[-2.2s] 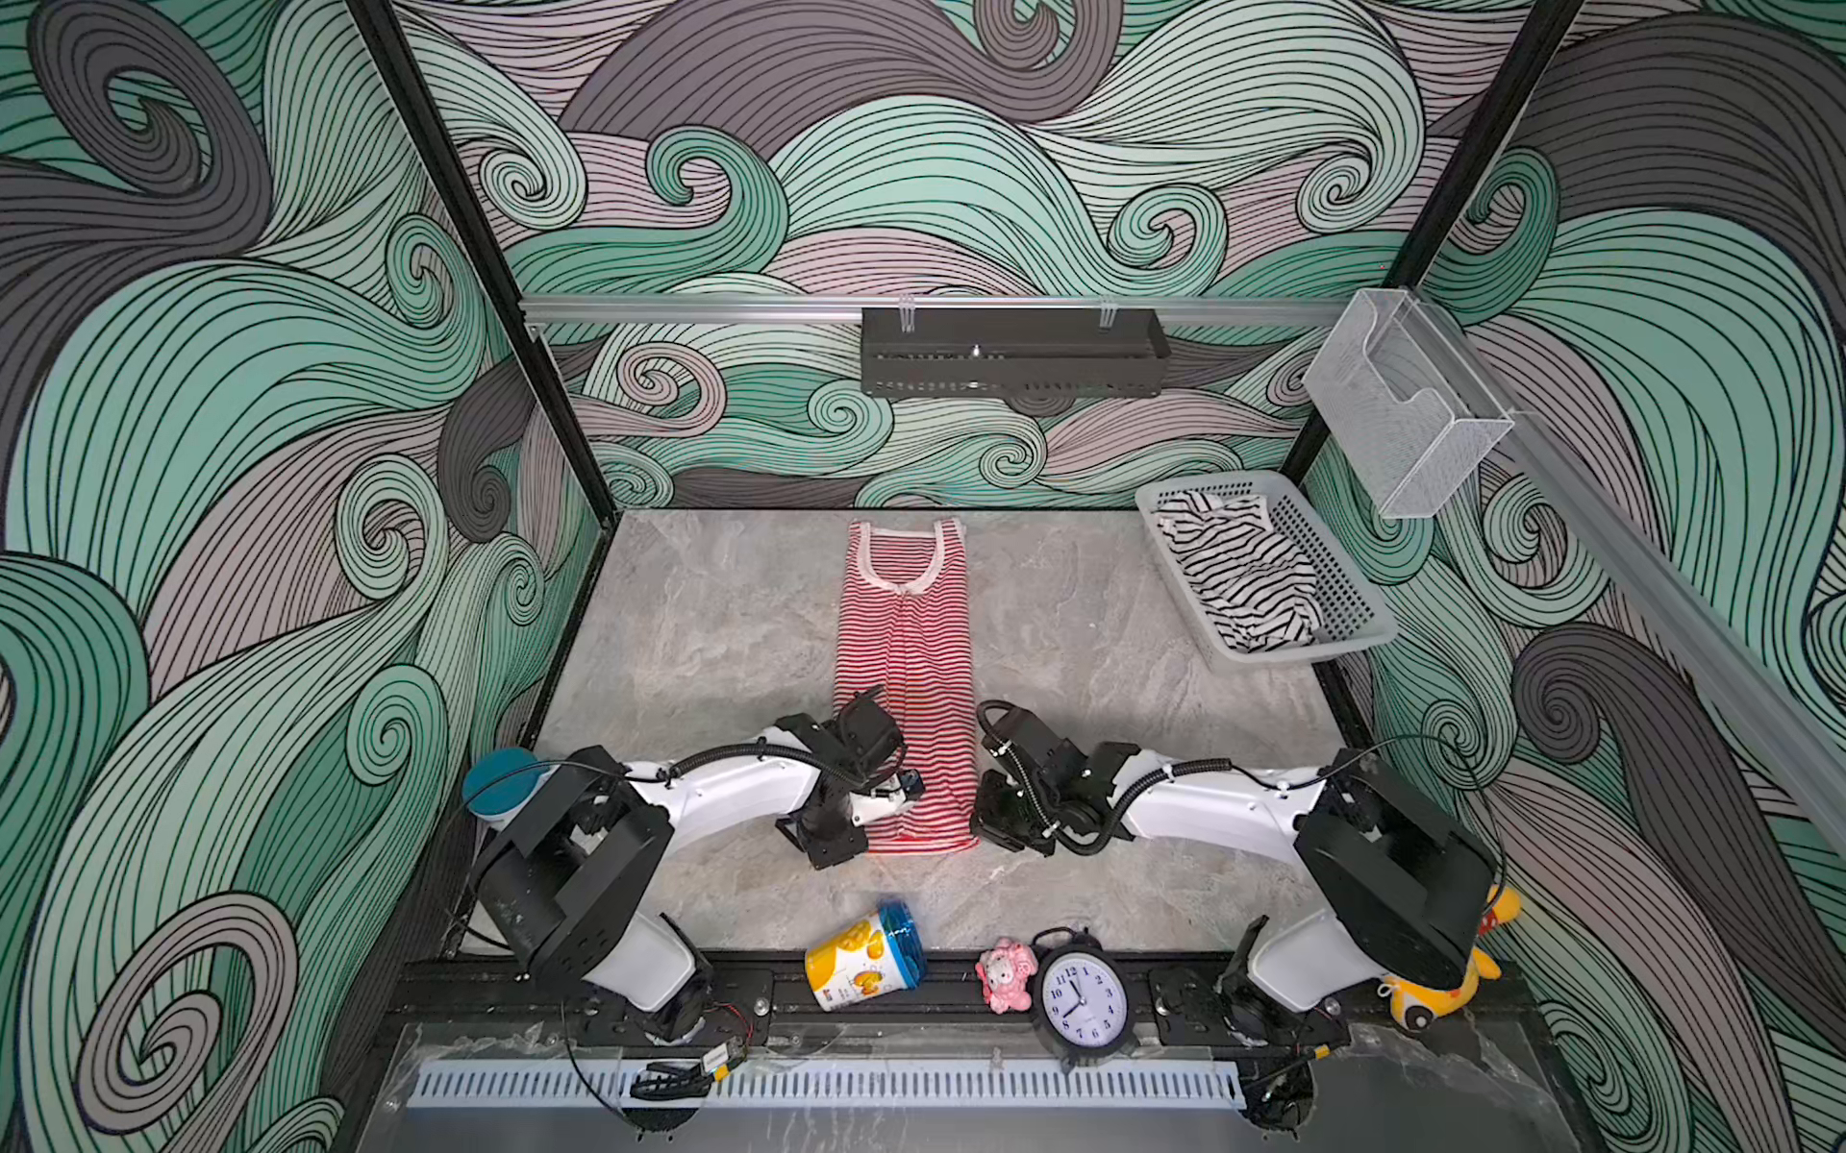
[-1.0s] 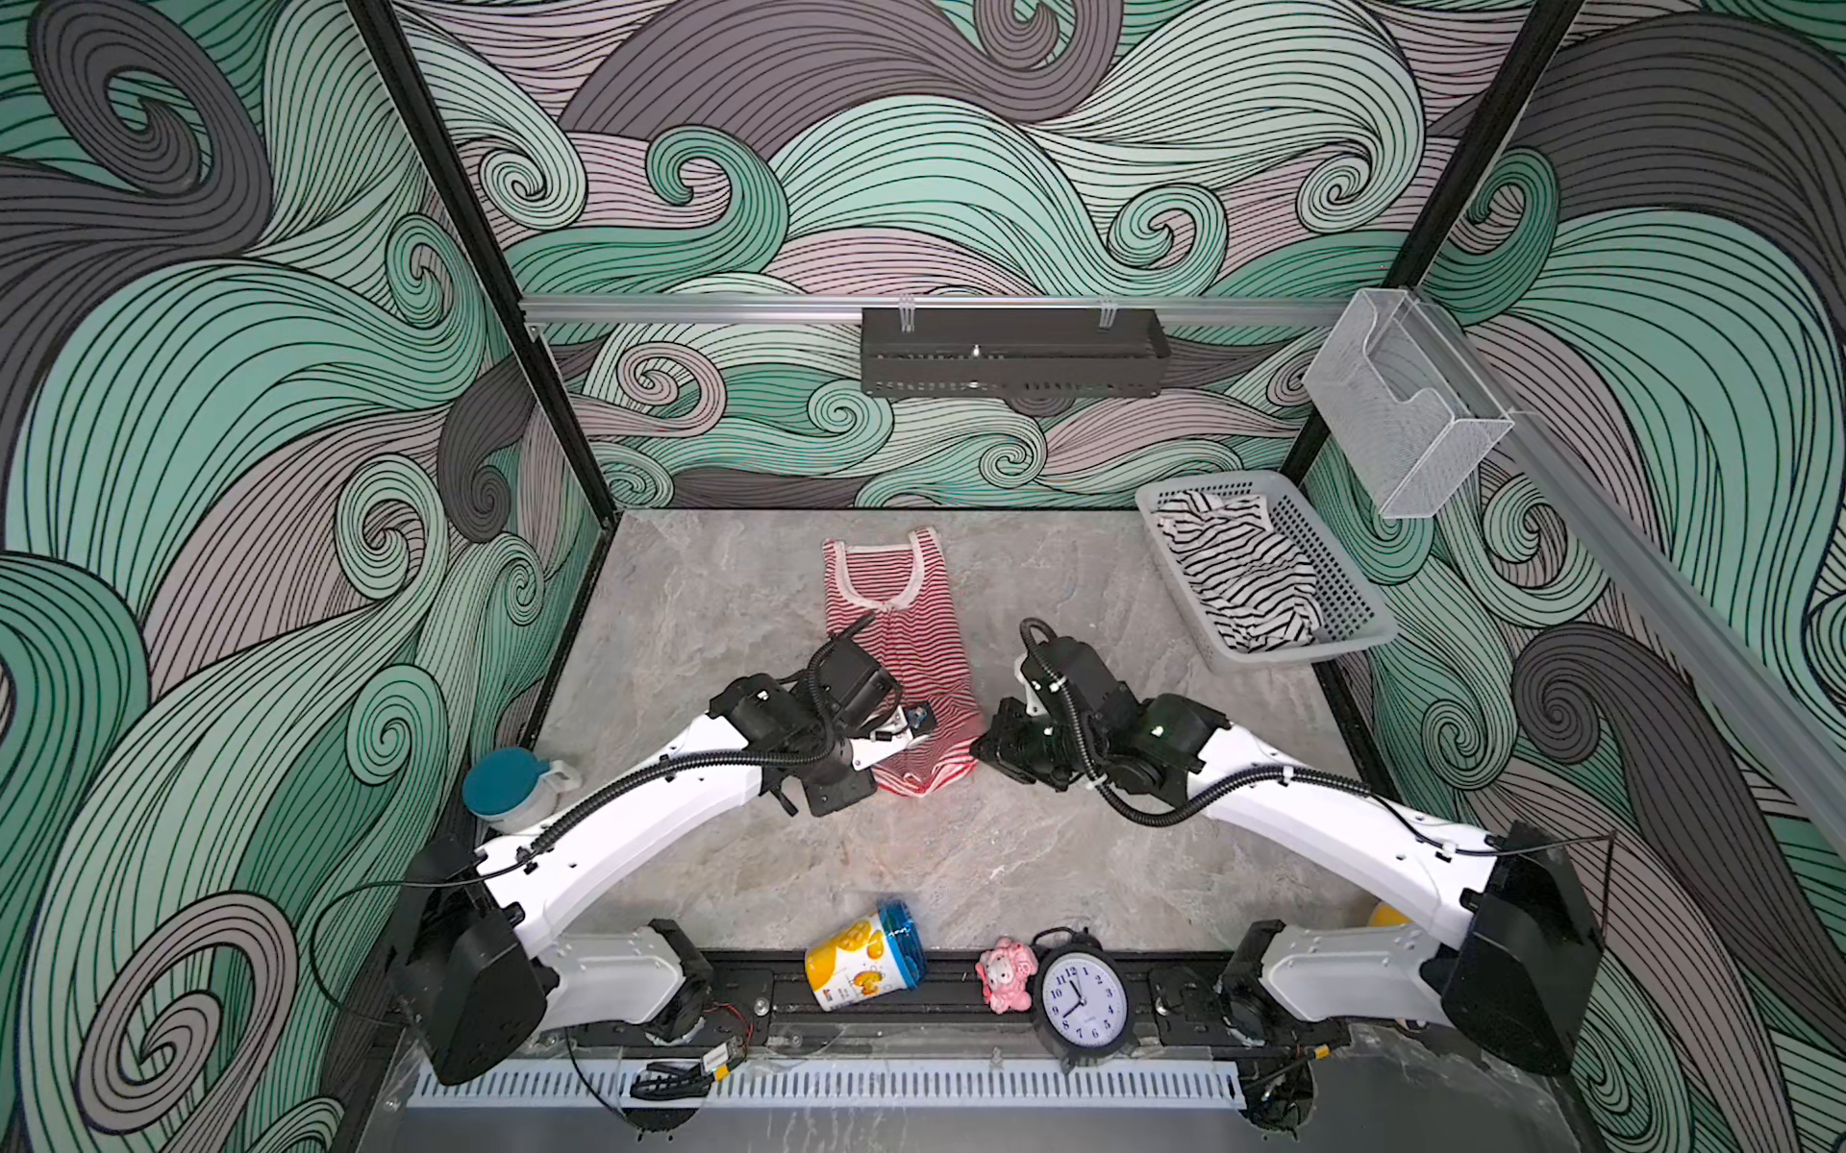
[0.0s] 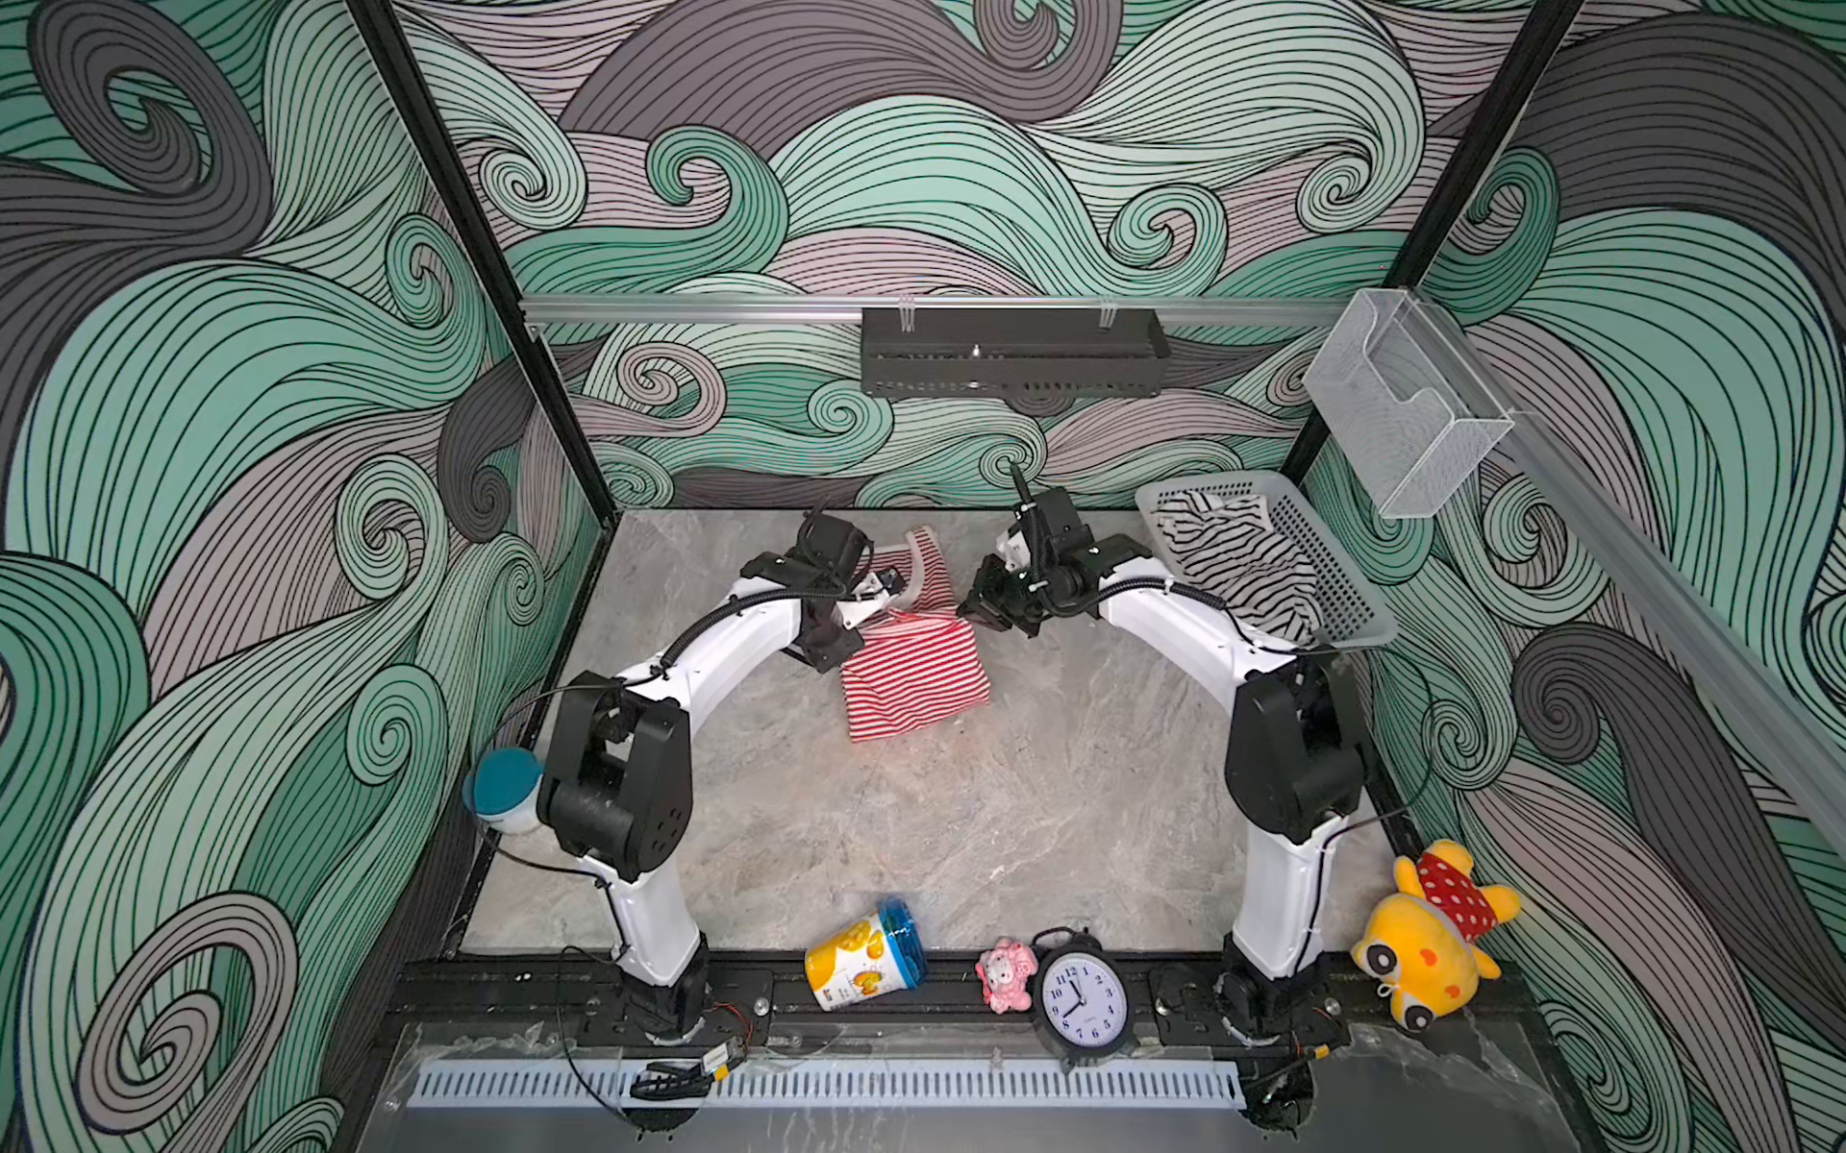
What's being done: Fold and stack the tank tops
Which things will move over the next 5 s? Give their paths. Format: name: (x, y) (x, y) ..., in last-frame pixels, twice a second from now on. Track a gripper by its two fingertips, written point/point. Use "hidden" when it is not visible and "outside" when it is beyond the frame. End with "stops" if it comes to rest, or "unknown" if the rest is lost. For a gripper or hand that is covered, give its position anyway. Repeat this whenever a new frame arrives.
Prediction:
red-and-white striped tank top: (909, 640) (909, 640) (903, 634) (903, 634) (903, 634) (905, 640) (917, 670) (930, 702) (943, 735) stops
robot's left gripper: (828, 638)/(829, 639) (831, 635)/(831, 636) (822, 618)/(831, 629) (818, 610)/(831, 622) (845, 680)/(856, 690) (837, 704)/(847, 714) (819, 745)/(828, 757) (848, 721)/(858, 735) (875, 719)/(885, 732) (886, 700)/(896, 713) (891, 695)/(901, 707)
robot's right gripper: (960, 612)/(961, 613) (954, 613)/(955, 613) (943, 604)/(954, 613) (946, 608)/(960, 620) (937, 666)/(940, 668) (954, 695)/(956, 696) (965, 747)/(968, 748) (992, 792)/(1006, 797) (969, 724)/(980, 730) (983, 696)/(991, 700) (994, 699)/(1001, 704)

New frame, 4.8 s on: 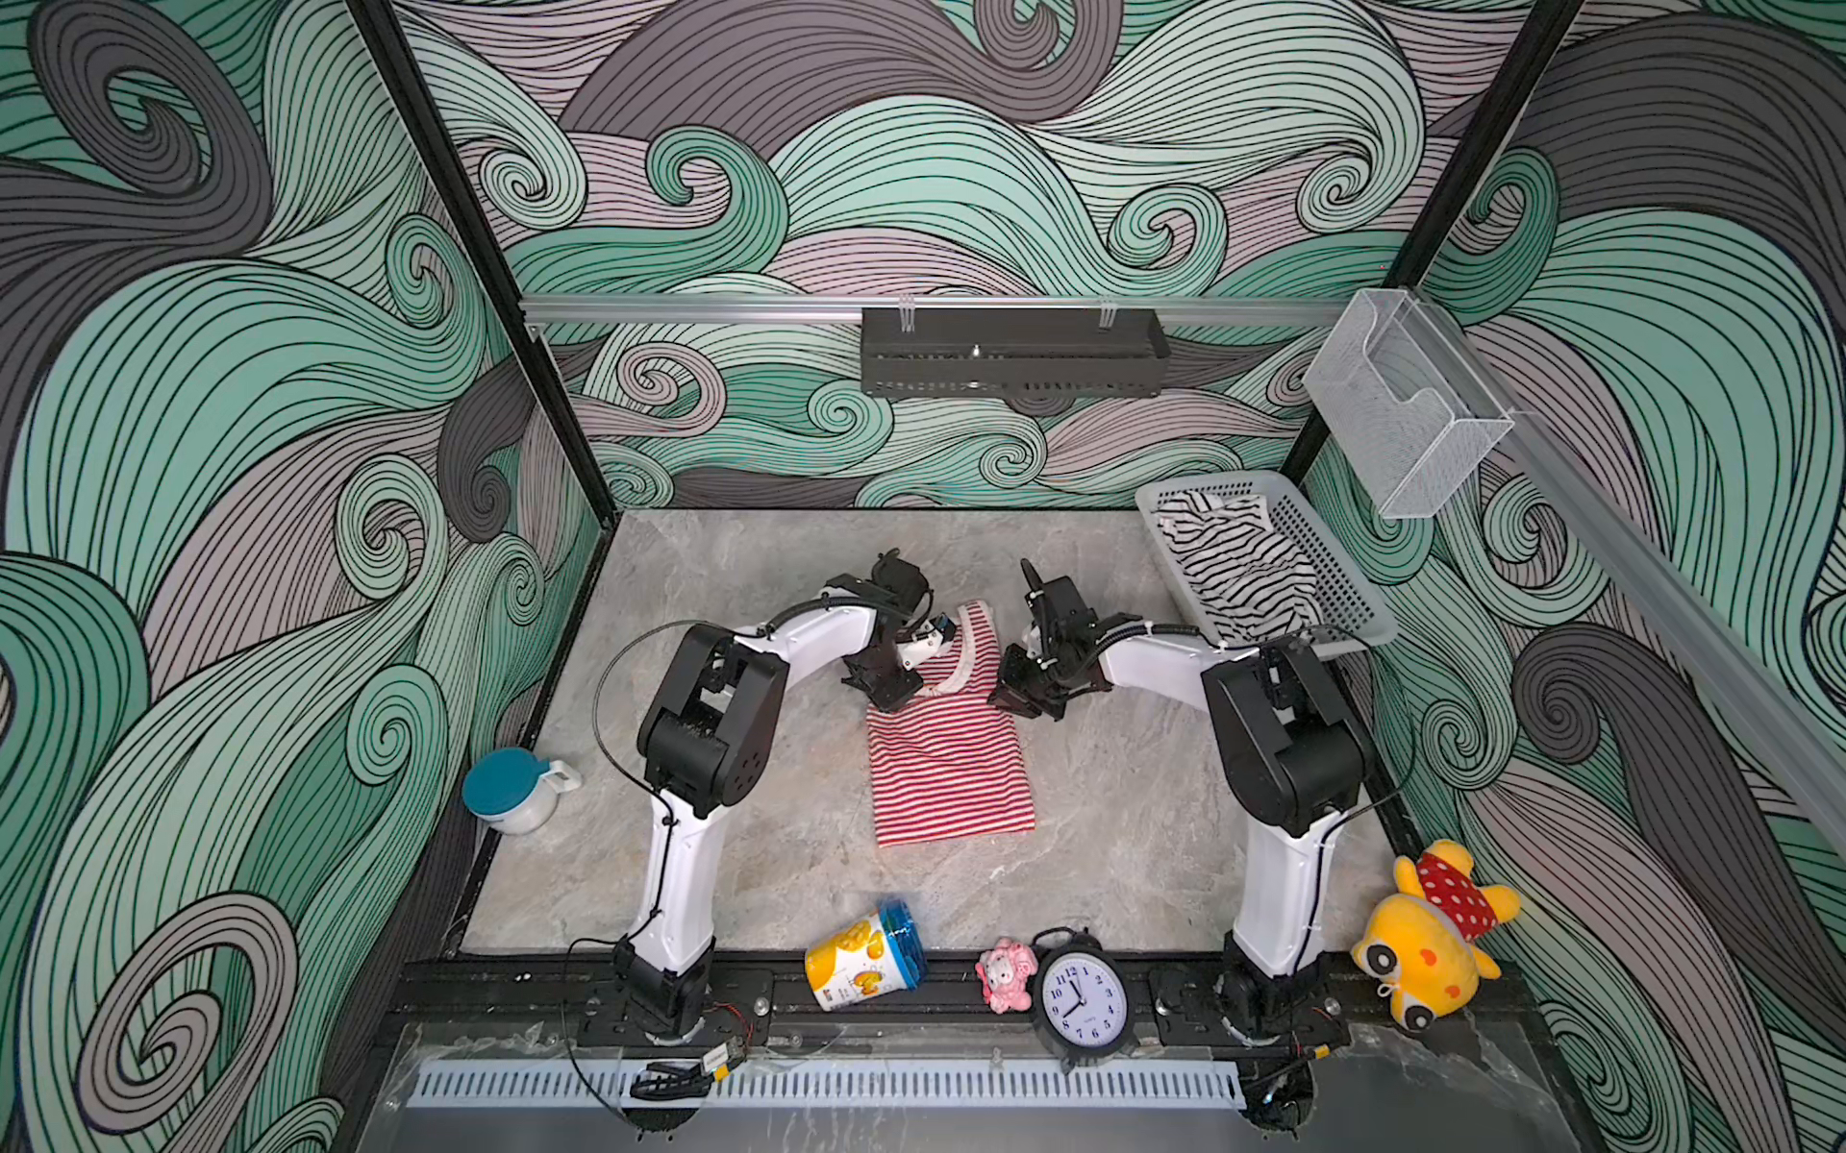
robot's left gripper: (890, 695)/(901, 707) (885, 691)/(895, 703) (862, 686)/(873, 698) (868, 694)/(879, 705) (871, 697)/(882, 708) (844, 700)/(861, 719) (861, 759)/(876, 791) (881, 770)/(893, 805) stops
robot's right gripper: (990, 700)/(997, 705) (1005, 697)/(1014, 702) (935, 695)/(943, 700) (949, 698)/(956, 703) (960, 697)/(970, 703) (1000, 726)/(1025, 742) (1033, 812)/(1059, 838) (1026, 825)/(1045, 851) (1016, 831)/(1028, 851) (1040, 838)/(1052, 856) (1026, 833)/(1035, 848)

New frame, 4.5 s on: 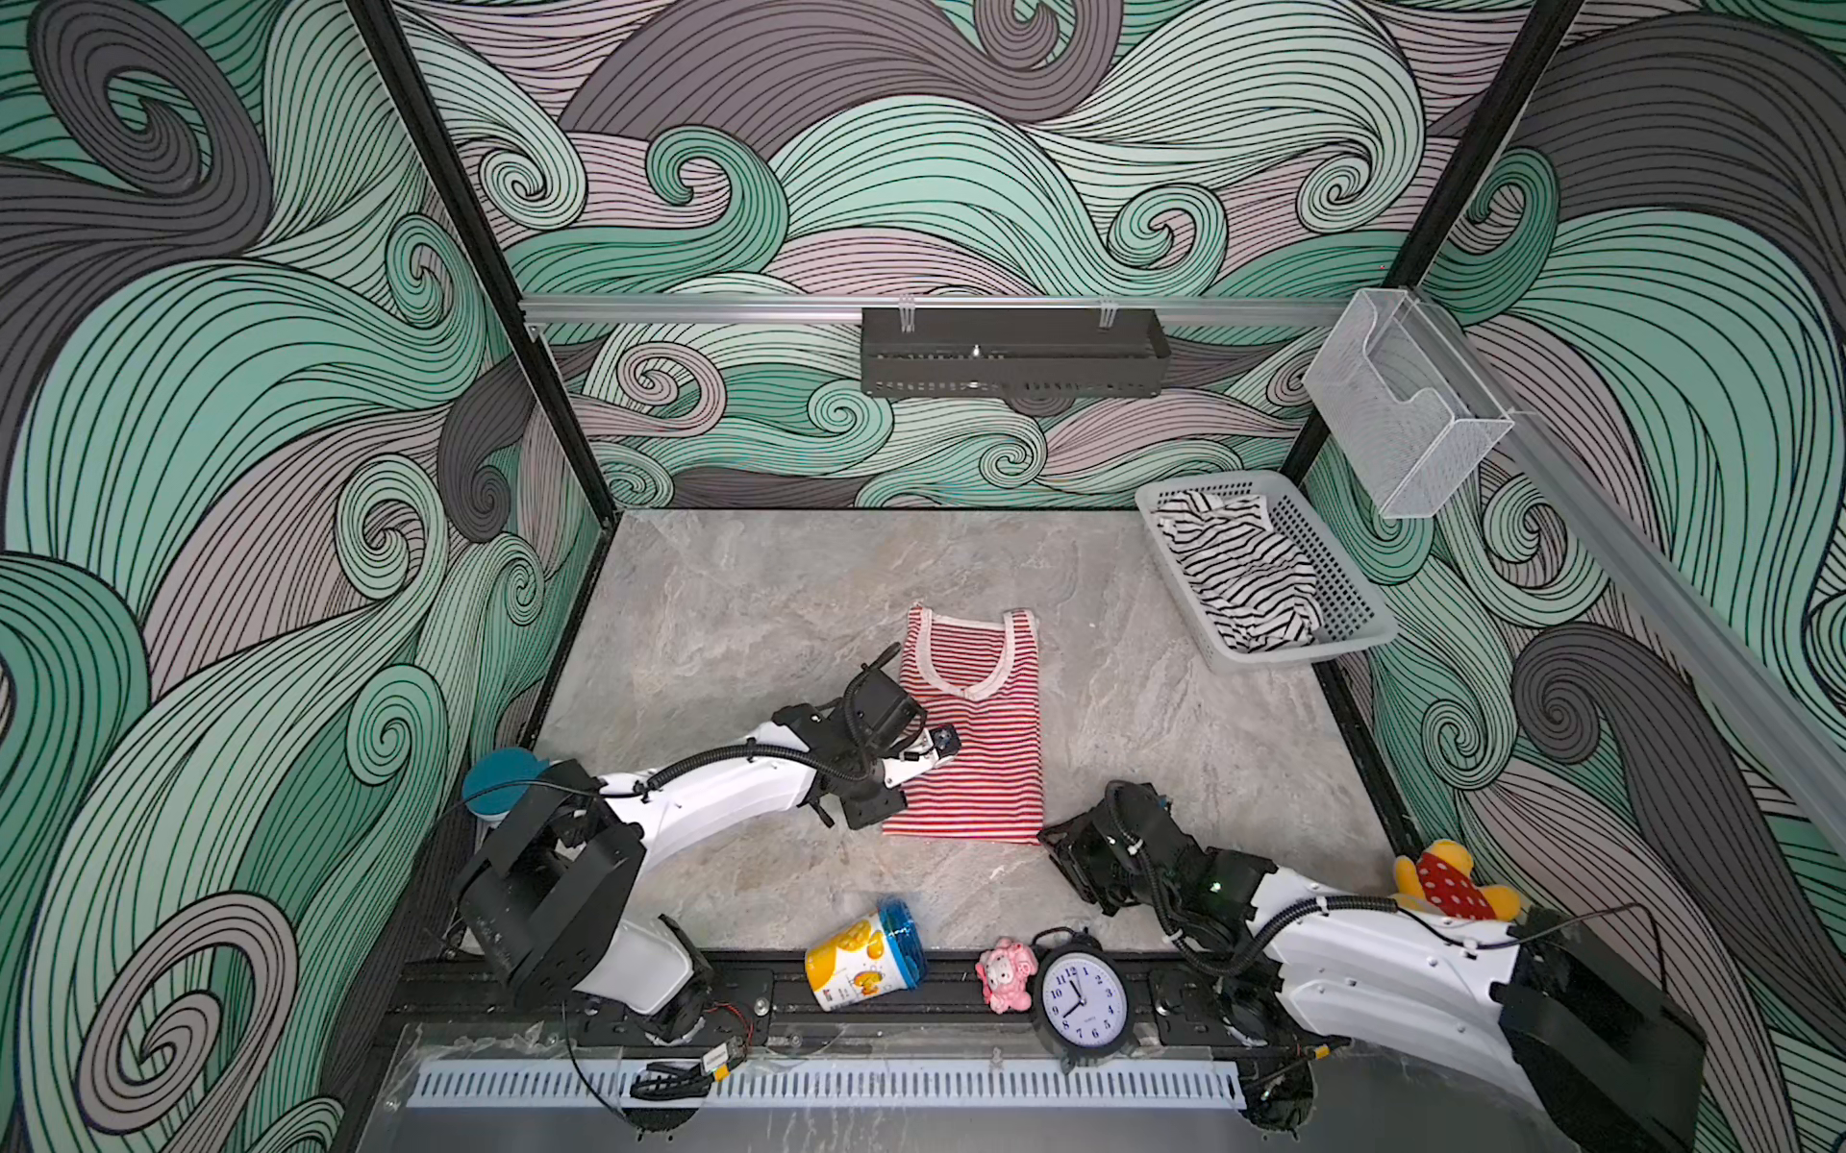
red-and-white striped tank top: (966, 732) (967, 729) (968, 726) (969, 724) (958, 702) (955, 695) (955, 693) (952, 692) (952, 692) (960, 700) (1001, 755)
robot's left gripper: (879, 769)/(891, 804) (877, 770)/(890, 805) (877, 771)/(889, 807) (897, 779)/(907, 817) (921, 794)/(928, 833) (917, 790)/(923, 825) (922, 789)/(926, 811) (917, 791)/(920, 816) (920, 800)/(921, 802) (965, 805)/(965, 806) (1026, 815)/(1026, 816)
robot's right gripper: (1040, 838)/(1052, 856) (1026, 833)/(1035, 848) (1026, 836)/(1027, 838) (1047, 818)/(1048, 819) (1040, 785)/(1041, 785) (1040, 778)/(1040, 779) (1042, 778)/(1043, 778) (1044, 769)/(1044, 770) (1043, 768)/(1043, 768) (1070, 745)/(1071, 746) (1111, 711)/(1111, 711)

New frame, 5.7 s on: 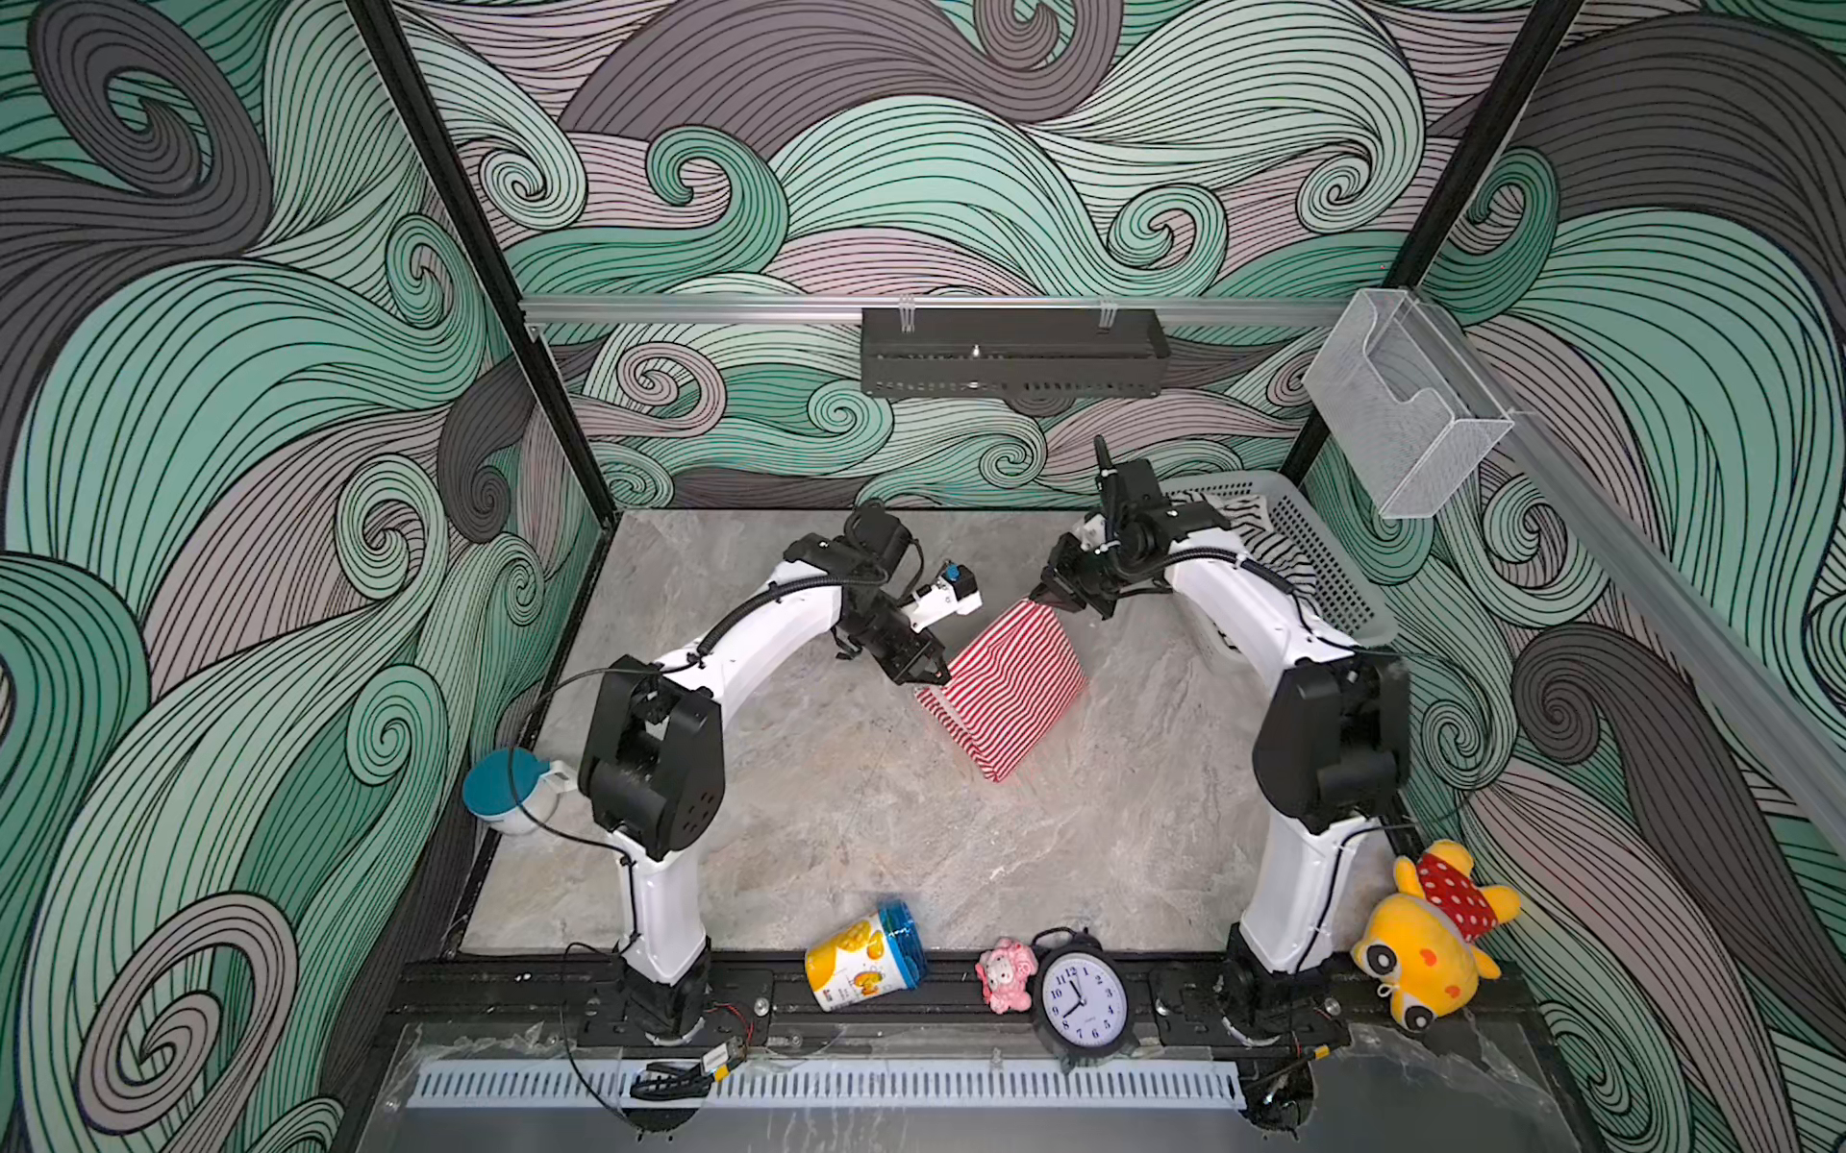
red-and-white striped tank top: (1004, 686) (1015, 689) (1015, 680) (1022, 681) (1035, 683) (1037, 683) (1036, 683) (1035, 683) (1035, 683) (960, 680) (830, 692)
robot's left gripper: (947, 681)/(948, 681) (933, 662)/(935, 664) (913, 648)/(923, 654) (960, 667)/(971, 676) (955, 712)/(965, 721) (929, 692)/(944, 706) (867, 660)/(902, 679) (832, 652)/(869, 665) (819, 668)/(856, 678) (798, 665)/(836, 672) (715, 684)/(754, 680)
robot's right gripper: (1035, 597)/(1035, 597) (1030, 613)/(1031, 614) (1036, 598)/(1050, 609) (1014, 614)/(1017, 616) (1046, 622)/(1050, 626) (1071, 599)/(1100, 618) (1068, 646)/(1113, 670) (1059, 658)/(1102, 681) (1060, 671)/(1104, 692) (989, 673)/(1027, 684) (870, 682)/(905, 696)

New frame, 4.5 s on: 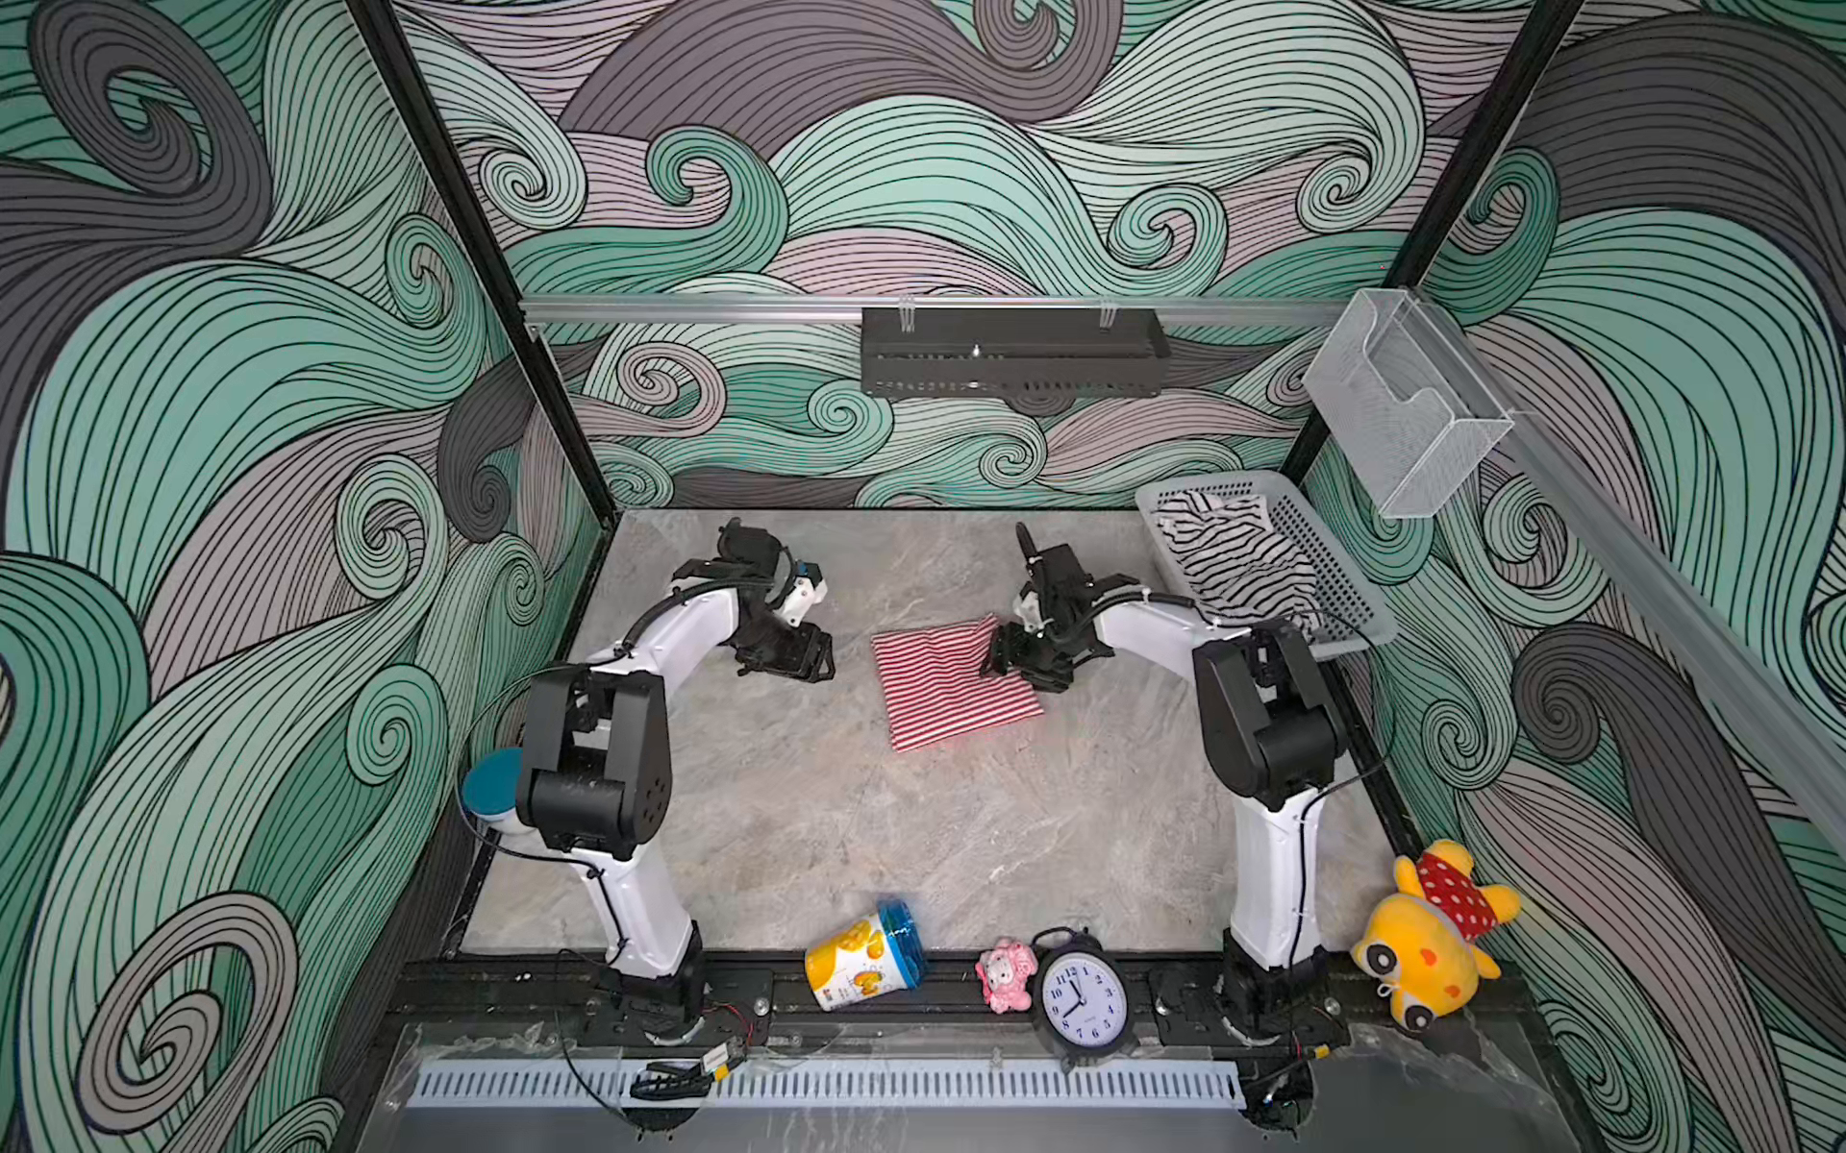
red-and-white striped tank top: (955, 680) (821, 693) (719, 703) (692, 706) (695, 706) (695, 706) (679, 685) (652, 669) stops
robot's left gripper: (794, 665)/(832, 672) (708, 686)/(748, 681) (639, 701)/(681, 690) (608, 730)/(653, 718) (620, 742)/(662, 728) (627, 741)/(654, 732) (635, 713)/(635, 713) (594, 687)/(595, 687) (576, 674)/(602, 672) (664, 631)/(684, 633) (705, 674)/(719, 676)
robot's right gripper: (982, 674)/(1019, 685) (862, 683)/(897, 697) (742, 688)/(773, 705) (793, 688)/(828, 707) (830, 689)/(864, 708) (847, 694)/(878, 713) (860, 689)/(890, 708) (873, 694)/(904, 714) (876, 694)/(906, 713) (890, 699)/(920, 719) (923, 704)/(954, 725)

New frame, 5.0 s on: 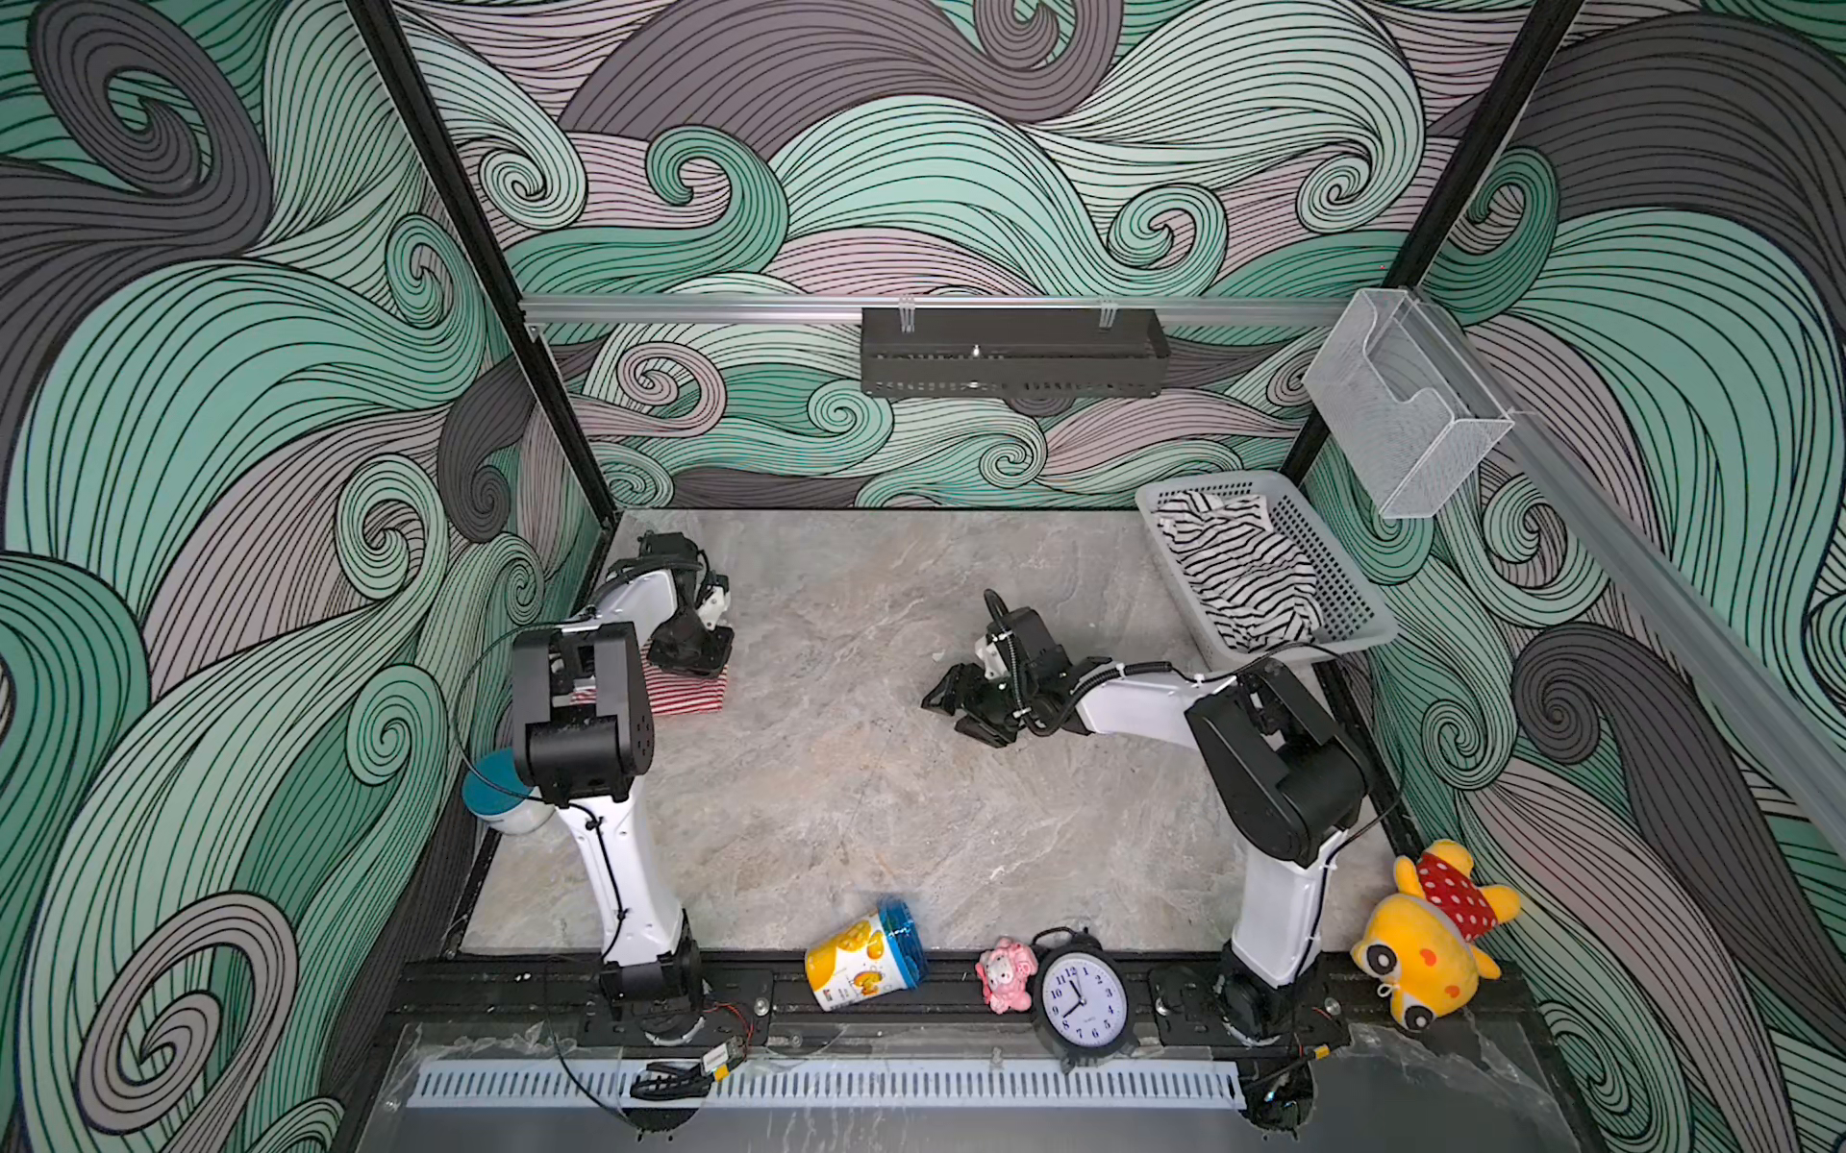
black-and-white striped tank top: (1240, 568) (1240, 568) (1240, 568) (1240, 568) (1240, 568) (1239, 569) (1237, 571) (1252, 562) (1128, 513) (991, 616) (959, 701)
robot's left gripper: (705, 674)/(719, 676) (707, 700)/(722, 703) (700, 659)/(721, 662) (733, 606)/(767, 613) (786, 657)/(818, 671) (793, 663)/(825, 679) (791, 672)/(823, 687) (791, 670)/(823, 684) (779, 665)/(813, 678) (781, 673)/(814, 687) (787, 691)/(819, 706)
robot's right gripper: (923, 704)/(954, 725) (947, 682)/(978, 705) (1046, 565)/(1088, 591) (1196, 531)/(1246, 561) (1213, 582)/(1266, 603) (1222, 608)/(1270, 631) (1235, 615)/(1236, 616) (1255, 514)/(1256, 515) (1170, 443)/(1171, 444) (1014, 612)/(1015, 613) (939, 714)/(940, 715)

